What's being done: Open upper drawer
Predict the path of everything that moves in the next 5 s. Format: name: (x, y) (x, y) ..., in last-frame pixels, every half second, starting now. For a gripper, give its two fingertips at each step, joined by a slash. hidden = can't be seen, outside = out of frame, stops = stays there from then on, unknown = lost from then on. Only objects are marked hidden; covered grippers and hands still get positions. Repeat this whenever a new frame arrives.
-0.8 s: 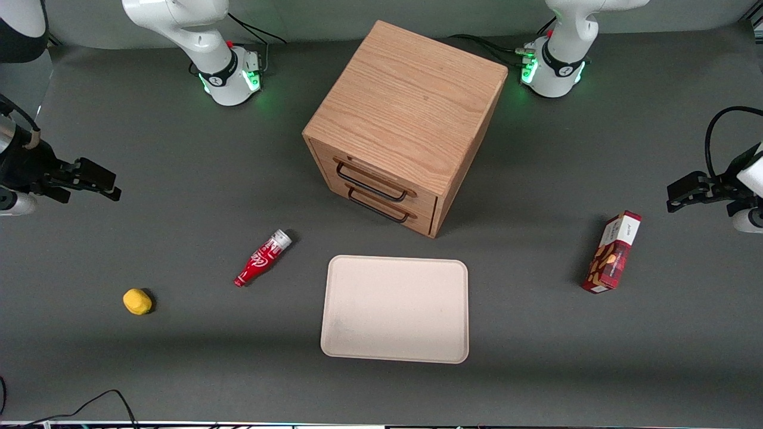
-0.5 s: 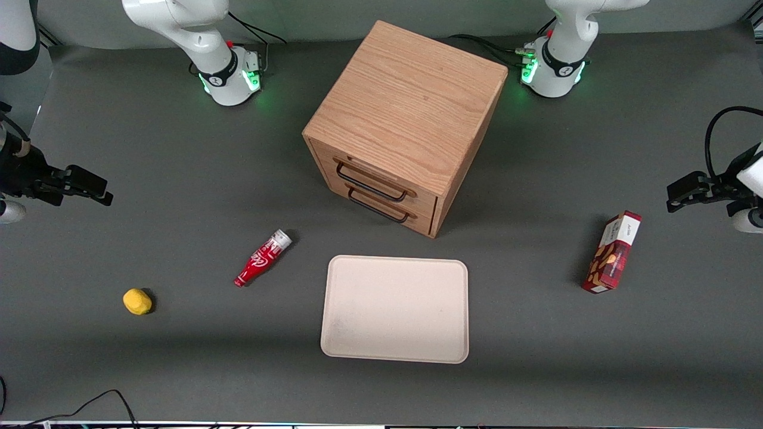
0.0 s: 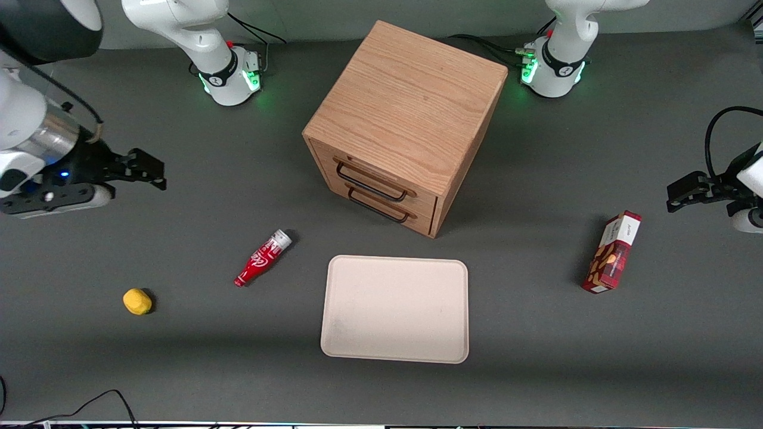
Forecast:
wooden upper drawer with black handle: (398, 137) (398, 137) (398, 137) (398, 137) (398, 137) (398, 137) (398, 137) (398, 137) (398, 137) (398, 137) (391, 151)
gripper: (118, 194)/(165, 185) (194, 188)/(231, 159) (288, 197)/(310, 159) (327, 217)/(344, 179) (344, 218)/(359, 181) (350, 222)/(363, 186) (355, 224)/(369, 188) (354, 228)/(368, 192) (352, 220)/(365, 183) (359, 217)/(371, 180) (356, 224)/(368, 189)

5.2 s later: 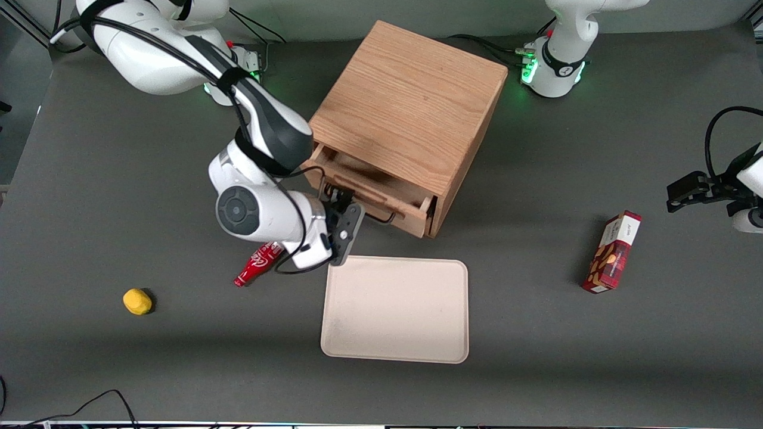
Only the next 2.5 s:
wooden upper drawer with black handle: (386, 158) (360, 206) (357, 213) stops
gripper: (341, 239)/(355, 204) (305, 283)/(324, 249) (297, 293)/(319, 257) (250, 268)/(281, 230) (132, 236)/(178, 208) (55, 202)/(108, 190)

